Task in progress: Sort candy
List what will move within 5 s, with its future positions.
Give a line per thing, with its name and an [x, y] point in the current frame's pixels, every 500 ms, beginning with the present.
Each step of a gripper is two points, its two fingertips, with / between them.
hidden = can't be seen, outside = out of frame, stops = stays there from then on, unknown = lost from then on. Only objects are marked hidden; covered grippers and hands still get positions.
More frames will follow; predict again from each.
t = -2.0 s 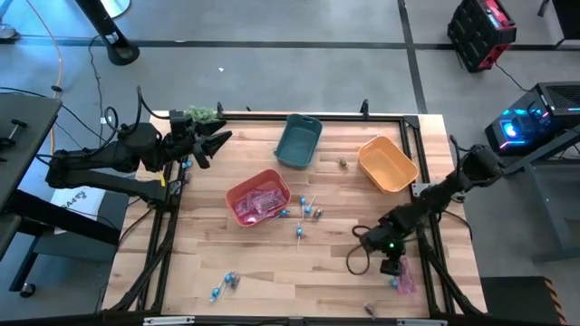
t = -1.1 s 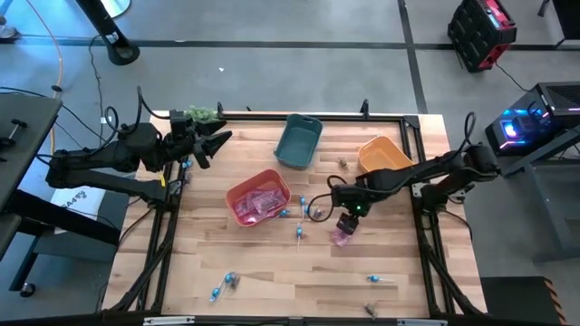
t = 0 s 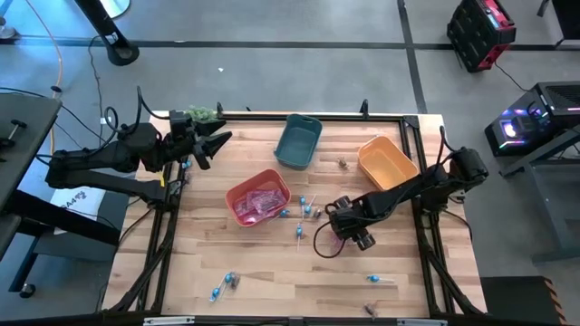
pink candy packet: [339, 241] hidden [267, 179] [267, 186] [266, 192] stops
robot's left gripper: [227, 122]/[232, 132] [203, 93]/[201, 105] [217, 108]/[216, 120] [219, 110]/[223, 120] [211, 140]/[224, 143] [217, 147]/[230, 146] [209, 145]/[221, 142] [209, 147]/[221, 144] [221, 148]/[223, 148] [259, 137]/[261, 138] [291, 134]/[296, 137]
robot's right gripper: [350, 233]/[345, 224] [326, 204]/[326, 204] [269, 182]/[270, 180] [266, 181]/[269, 169] [287, 148]/[293, 138] [291, 150]/[297, 140] [293, 151]/[299, 141] [293, 151]/[299, 142] [302, 150]/[308, 140] [330, 129]/[338, 118] [335, 125]/[344, 116]

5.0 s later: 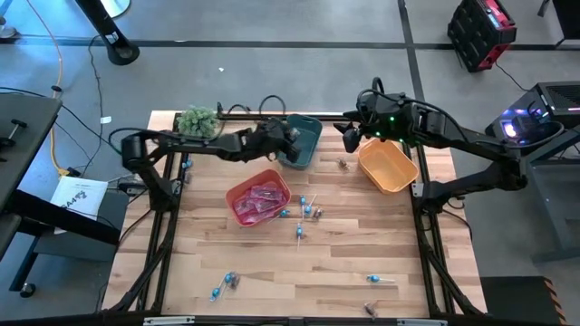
robot's left gripper: [291, 134]/[296, 137] [294, 142]/[303, 148] [281, 117]/[288, 125] [265, 115]/[271, 123] [266, 119]/[272, 127] [248, 107]/[251, 116] [219, 104]/[221, 112] [222, 117]/[227, 124] [214, 137]/[225, 142] [201, 153]/[209, 161] [187, 177]/[194, 184]
robot's right gripper: [335, 125]/[344, 116] [340, 133]/[349, 125] [335, 155]/[344, 148] [341, 166]/[348, 157] [339, 173]/[346, 164] [338, 165]/[339, 164] [319, 142]/[321, 140] [295, 138]/[301, 133] [294, 137]/[302, 131] [294, 142]/[301, 135] [295, 143]/[302, 137]

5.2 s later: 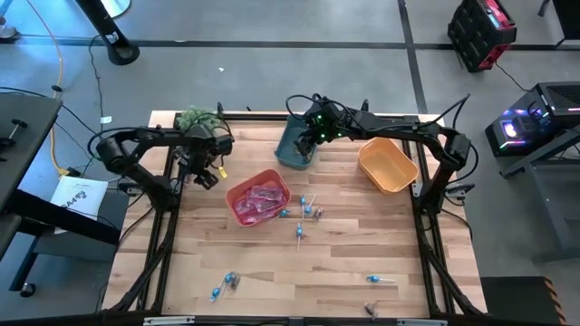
brown wrapped candy: [188, 178] [188, 178] [190, 183] [198, 187] [198, 188] [198, 188] [198, 188] [198, 188] [198, 188] hidden hidden
robot's left gripper: [187, 175]/[194, 182] [182, 176]/[190, 182] [189, 181]/[198, 186] [200, 184]/[208, 189] [202, 173]/[210, 180] [187, 182]/[193, 190] [195, 184]/[200, 193] [197, 185]/[202, 193] [195, 187]/[202, 195] [194, 190]/[201, 196] [205, 182]/[207, 184]

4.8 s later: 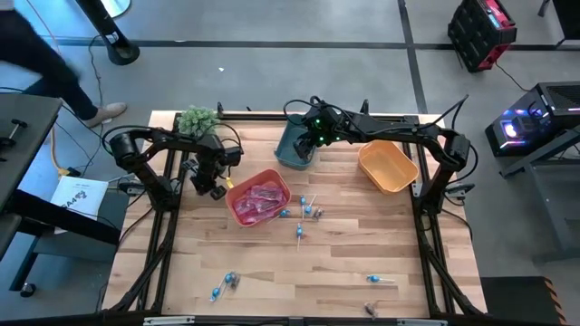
robot's left gripper: [199, 191]/[201, 192] [228, 160]/[230, 161] [291, 140]/[293, 141] [293, 143]/[300, 149] [298, 137]/[305, 151] [283, 143]/[291, 157] [266, 136]/[273, 148] [263, 148]/[267, 160] [262, 156]/[266, 168] [232, 131]/[233, 144] [227, 142]/[230, 152]
robot's right gripper: [294, 144]/[302, 138] [295, 137]/[302, 130] [313, 116]/[320, 109] [319, 119]/[325, 111] [318, 131]/[325, 125] [313, 151]/[320, 144] [332, 221]/[332, 209] [320, 224]/[315, 212] [321, 220]/[317, 212] [313, 202]/[312, 198] [301, 148]/[304, 142]

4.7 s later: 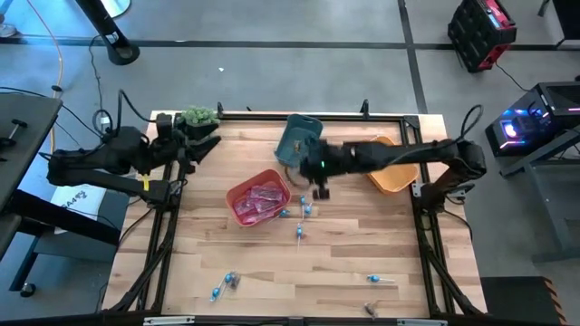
robot's left gripper: [220, 126]/[223, 137] [231, 154]/[235, 165] [234, 214]/[239, 227] [223, 286]/[229, 301] [226, 282]/[235, 296] [231, 282]/[241, 294] [238, 295]/[246, 308] [233, 266]/[241, 281] [223, 237]/[231, 253] [223, 240]/[232, 254] [229, 242]/[233, 248]
robot's right gripper: [302, 174]/[302, 169] [300, 147]/[305, 137] [302, 151]/[308, 139] [307, 153]/[311, 140] stops

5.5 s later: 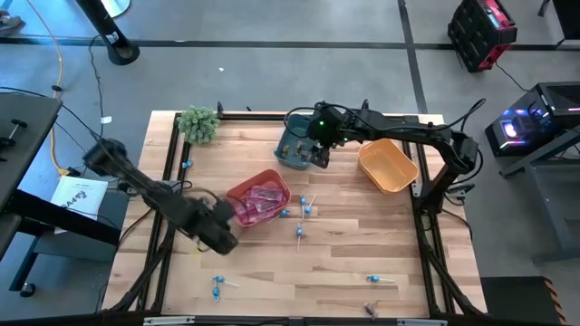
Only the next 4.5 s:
blue lollipop: [223, 281] [223, 281] [223, 281] [223, 281] [223, 281] hidden hidden hidden hidden [275, 155]
robot's left gripper: [226, 226]/[227, 228] [267, 157]/[267, 157] [291, 140]/[292, 142] [267, 177]/[268, 183] [216, 257]/[215, 269] [220, 271]/[219, 282] [223, 271]/[221, 282] [222, 273]/[220, 283] [217, 261]/[217, 265] [260, 165]/[262, 168]
robot's right gripper: [310, 151]/[315, 138] [319, 138]/[326, 127] [319, 134]/[328, 125] [320, 135]/[328, 125] [320, 138]/[327, 126] [319, 139]/[326, 127] [319, 139]/[326, 127] [319, 139]/[327, 126] [321, 139]/[328, 126] [323, 134]/[331, 123]

